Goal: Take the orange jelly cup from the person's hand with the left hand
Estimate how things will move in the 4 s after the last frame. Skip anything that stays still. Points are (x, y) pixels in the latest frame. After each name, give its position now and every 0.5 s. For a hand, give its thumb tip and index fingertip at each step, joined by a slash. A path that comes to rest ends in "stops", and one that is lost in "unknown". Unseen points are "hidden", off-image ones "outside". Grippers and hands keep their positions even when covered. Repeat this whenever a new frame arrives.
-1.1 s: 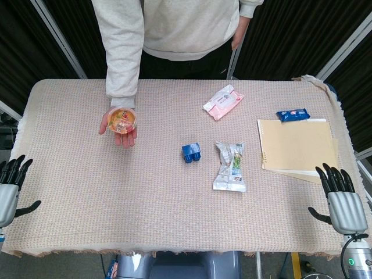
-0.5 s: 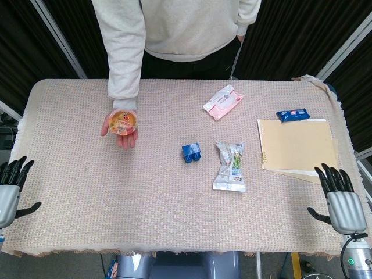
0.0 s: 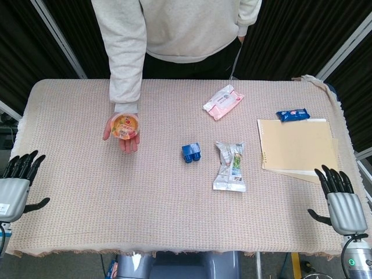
orange jelly cup: (125, 126) (124, 128) (123, 130) (123, 131) (133, 130) (132, 138) (95, 166) (85, 184) (99, 179)
left robot hand: (49, 199)/(45, 156) (83, 174)/(87, 134) (123, 150)/(133, 116) (125, 151)/(135, 115) (136, 147)/(144, 117) (135, 154)/(144, 124) (97, 182)/(109, 151) (84, 200)/(96, 172) (91, 202)/(102, 169)
right robot hand: (308, 210)/(316, 169) (307, 212)/(313, 171) (307, 214)/(313, 173) (309, 214)/(316, 173) (312, 214)/(319, 173) (314, 214)/(323, 173) stops
human hand on the left: (105, 139)/(123, 151) (104, 141)/(121, 152) (103, 141)/(121, 154) (105, 142)/(123, 156) (112, 144)/(135, 159) (112, 142)/(135, 156) (111, 140)/(133, 152) (109, 138)/(131, 149) (109, 137)/(131, 149)

